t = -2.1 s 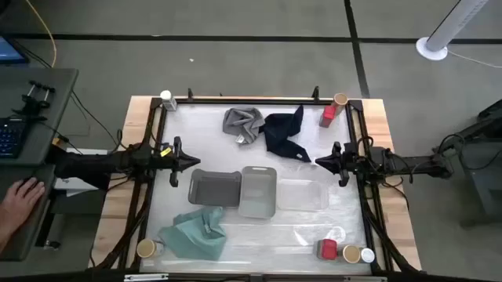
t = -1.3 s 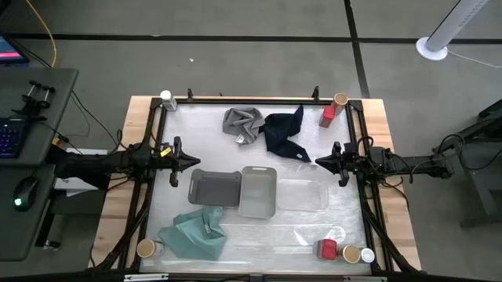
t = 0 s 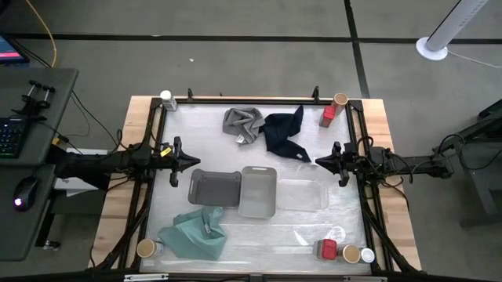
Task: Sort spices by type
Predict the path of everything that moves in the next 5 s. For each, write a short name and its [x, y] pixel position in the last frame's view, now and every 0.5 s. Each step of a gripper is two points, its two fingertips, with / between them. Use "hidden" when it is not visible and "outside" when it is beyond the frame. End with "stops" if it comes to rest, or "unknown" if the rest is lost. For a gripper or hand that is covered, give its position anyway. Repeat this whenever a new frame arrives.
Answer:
red-capped spice jar: [327, 116] [327, 116] [327, 116] [327, 116] [327, 116] [327, 116] [325, 120] [312, 138] [312, 178] [313, 188] [314, 187]
robot's right gripper: [315, 161]/[315, 161] [315, 161]/[315, 161] [324, 139]/[324, 139] [324, 116]/[325, 115] [317, 108]/[333, 111] [319, 114]/[335, 116] [321, 116]/[336, 118] [314, 117]/[324, 116] [313, 181]/[319, 175] [308, 187]/[317, 185] [309, 186]/[319, 186]

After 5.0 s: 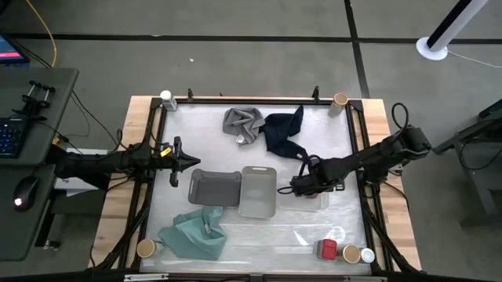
red-capped spice jar: [326, 250] [326, 250] [326, 250] [326, 250] [327, 250] [327, 249] [327, 249] [325, 248] [320, 244] [311, 187] [311, 183]
robot's right gripper: [309, 186]/[319, 186] [308, 186]/[324, 185] [308, 184]/[327, 183] [318, 242]/[340, 240] [317, 240]/[337, 242] [321, 243]/[342, 244] [320, 242]/[340, 243] [318, 245]/[336, 246] [314, 241]/[326, 241] [306, 181]/[316, 183] [304, 179]/[315, 178]

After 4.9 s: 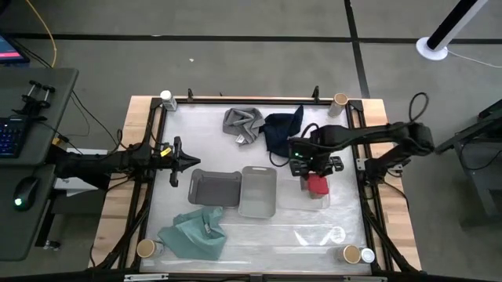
robot's right gripper: [306, 179]/[317, 178] [303, 182]/[315, 180] [298, 175]/[312, 173] [272, 138]/[284, 134] [268, 123]/[279, 117] [328, 97]/[343, 97] [335, 89]/[348, 92] [334, 89]/[347, 94] [333, 88]/[345, 92] [334, 91]/[349, 94] [331, 92]/[347, 97]

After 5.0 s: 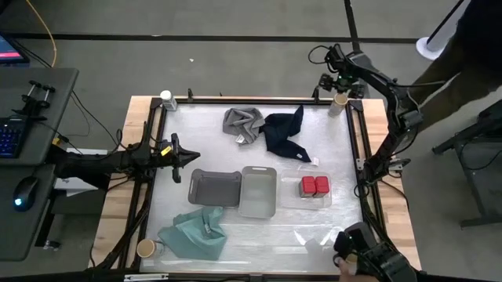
tan-lidded spice jar: [337, 105] [337, 105] [337, 105] [337, 105] [337, 107] [308, 109] [272, 169] hidden hidden hidden [268, 180]
robot's right gripper: [331, 92]/[347, 97] [334, 91]/[349, 98] [335, 98]/[350, 102] [332, 100]/[347, 104] [330, 102]/[343, 103] [305, 103]/[316, 99] [267, 176]/[270, 164] [264, 185]/[269, 172] [265, 183]/[268, 168] [267, 179]/[269, 158] [314, 232]/[317, 209]

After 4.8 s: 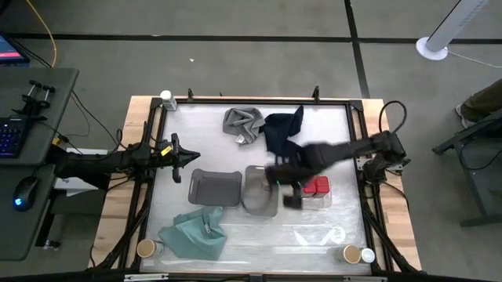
tan-lidded spice jar: [348, 254] [348, 254] [348, 254] [348, 254] [349, 253] [317, 232] [267, 198] [266, 190] [270, 189] [271, 190] [267, 193]
robot's right gripper: [289, 201]/[292, 179] [344, 266]/[351, 242] [345, 260]/[355, 238] [347, 264]/[356, 242] [351, 264]/[357, 244] [337, 257]/[338, 240] [276, 199]/[282, 185] [277, 197]/[284, 185] [281, 200]/[289, 189] [280, 201]/[290, 188] [259, 198]/[263, 187]

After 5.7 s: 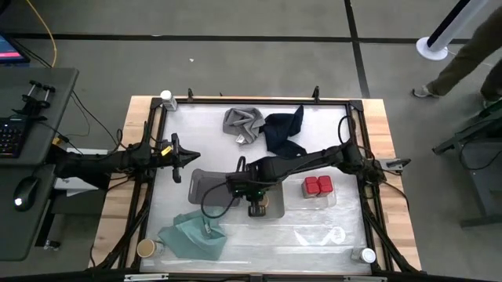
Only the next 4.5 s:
tan-lidded spice jar: [261, 197] [264, 196] [267, 199] [269, 198] [272, 194] hidden hidden hidden [273, 192] [273, 192]
robot's left gripper: [200, 155]/[200, 155] [200, 155]/[200, 155] [200, 155]/[200, 155] [200, 155]/[200, 155] [200, 155]/[200, 155] [200, 155]/[200, 155] [200, 155]/[200, 155] [200, 154]/[200, 154] [180, 130]/[180, 130] [205, 173]/[204, 177]
robot's right gripper: [251, 196]/[251, 196] [262, 186]/[262, 186] [251, 203]/[251, 203] [258, 203]/[258, 203] [260, 188]/[260, 188] [270, 207]/[270, 207] [274, 201]/[274, 201] [277, 200]/[277, 200] [281, 182]/[281, 182] [278, 168]/[278, 168]

